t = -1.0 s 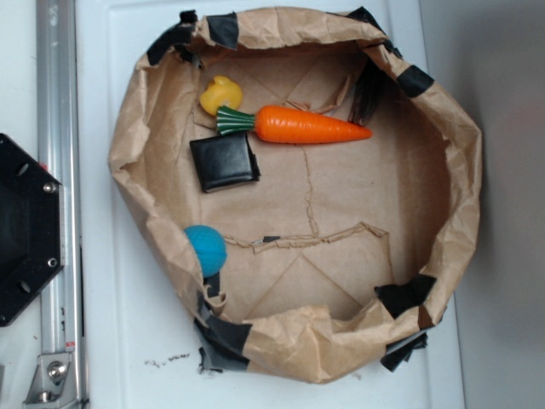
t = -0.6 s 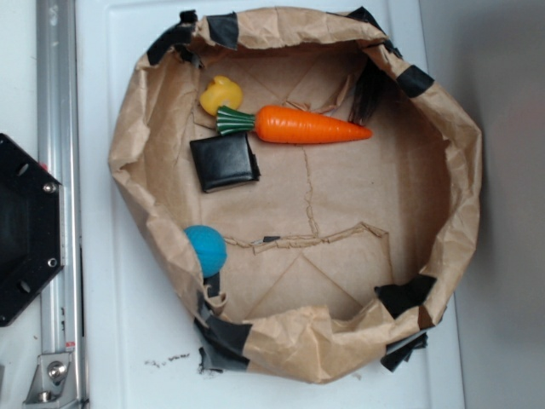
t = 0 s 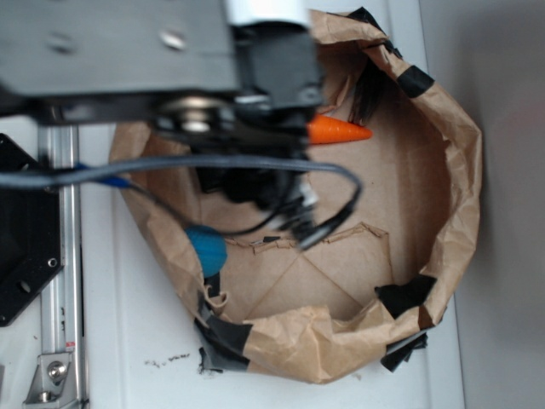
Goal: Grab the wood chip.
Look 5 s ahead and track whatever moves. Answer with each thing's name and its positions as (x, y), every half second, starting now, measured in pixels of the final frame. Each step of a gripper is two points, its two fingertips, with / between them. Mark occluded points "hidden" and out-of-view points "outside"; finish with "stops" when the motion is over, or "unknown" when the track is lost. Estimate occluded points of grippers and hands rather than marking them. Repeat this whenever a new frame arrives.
brown wood chip: (366, 92) hidden hidden hidden hidden hidden hidden hidden hidden hidden (385, 162)
orange toy carrot: (295, 125) (295, 125) (295, 125) hidden hidden hidden (292, 125) (286, 125) (279, 125) hidden (267, 121)
black leather wallet: (224, 162) (224, 162) (224, 162) (224, 162) (224, 162) (224, 162) (222, 162) (217, 163) (213, 164) (213, 164) hidden
black robot gripper: (223, 81)/(260, 170) (347, 94)/(383, 172) (343, 89)/(378, 164) (337, 78)/(370, 145) (349, 79)/(377, 140) (355, 78)/(380, 134) (351, 72)/(374, 126) (351, 82)/(367, 122) (351, 92)/(361, 118) (328, 129)/(338, 154) (326, 162)/(336, 187)

